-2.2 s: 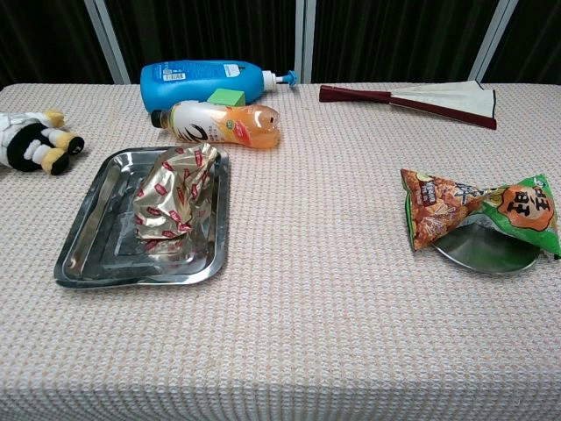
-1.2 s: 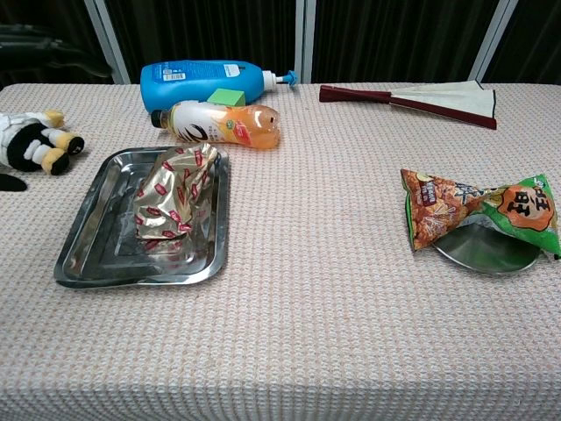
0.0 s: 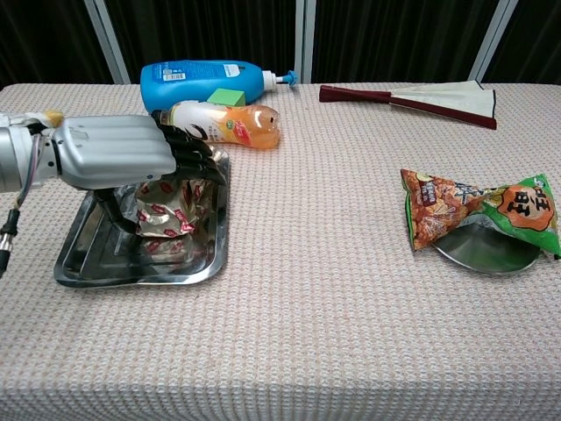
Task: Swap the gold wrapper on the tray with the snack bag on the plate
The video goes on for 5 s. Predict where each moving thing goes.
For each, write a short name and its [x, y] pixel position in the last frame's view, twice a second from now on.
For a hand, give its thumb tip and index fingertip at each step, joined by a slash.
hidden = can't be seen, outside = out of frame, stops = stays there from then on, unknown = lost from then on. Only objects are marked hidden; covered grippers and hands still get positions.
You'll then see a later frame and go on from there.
gold foil wrapper with red logos: [174, 192] [184, 186] [214, 156] [268, 136] [316, 154] [310, 171] stops
green and orange snack bag: [481, 210] [481, 210] [481, 210] [481, 210] [481, 210] [481, 210] [481, 210] [481, 210] [485, 208] [487, 193] [395, 184]
left robot hand: [139, 231]/[224, 182] [156, 218]/[221, 187] [190, 189]/[242, 156] [243, 166]/[293, 131] [286, 167]/[339, 133] [205, 146]/[270, 80] [39, 140]/[88, 42] outside outside outside outside
right robot hand: outside outside outside outside outside outside outside [535, 234]/[471, 141] [485, 234]/[443, 166] [469, 210]/[444, 151] [378, 204]/[347, 138]

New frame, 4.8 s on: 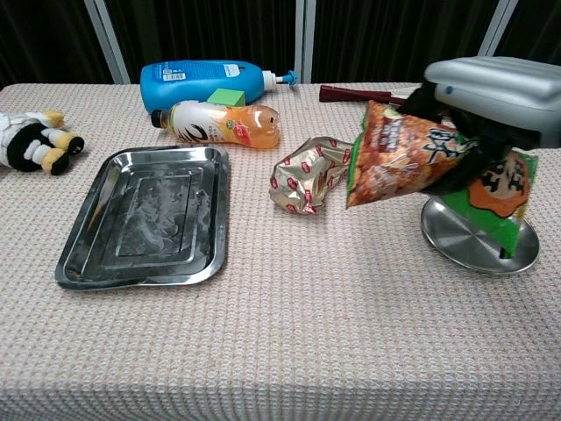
gold foil wrapper with red logos: [313, 173] [313, 173] [313, 173] [313, 173] [313, 173] [318, 176] [366, 150] [481, 158] [489, 212] [489, 223] [489, 227]
green and orange snack bag: [444, 169] [322, 207] [301, 231] stops
right robot hand: [423, 190]/[394, 118] [310, 224]/[277, 168] [318, 218]/[252, 121] [349, 190]/[277, 119] [347, 189]/[280, 136] [335, 195]/[291, 153] [377, 166]/[342, 123] [492, 180]/[448, 130] [508, 228]/[463, 181] outside outside

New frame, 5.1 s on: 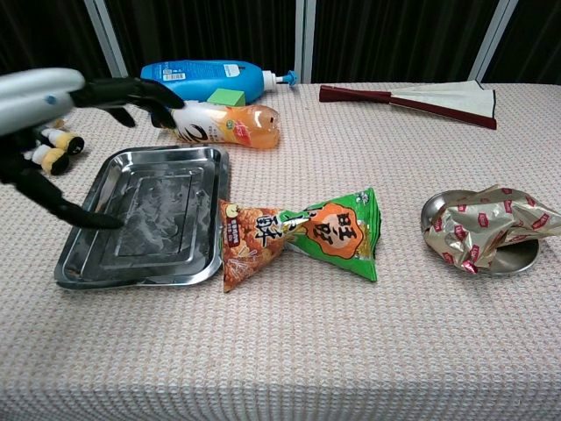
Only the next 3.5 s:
green and orange snack bag: [301, 235] [301, 235] [301, 235] [299, 233] [268, 208] [172, 155] [152, 190] [149, 192]
left robot hand: [121, 224]/[182, 105] [252, 259]/[313, 154] [289, 274]/[342, 179] [297, 253]/[320, 199] [275, 211]/[282, 172] [177, 157]/[186, 107] [145, 179]/[172, 109] outside

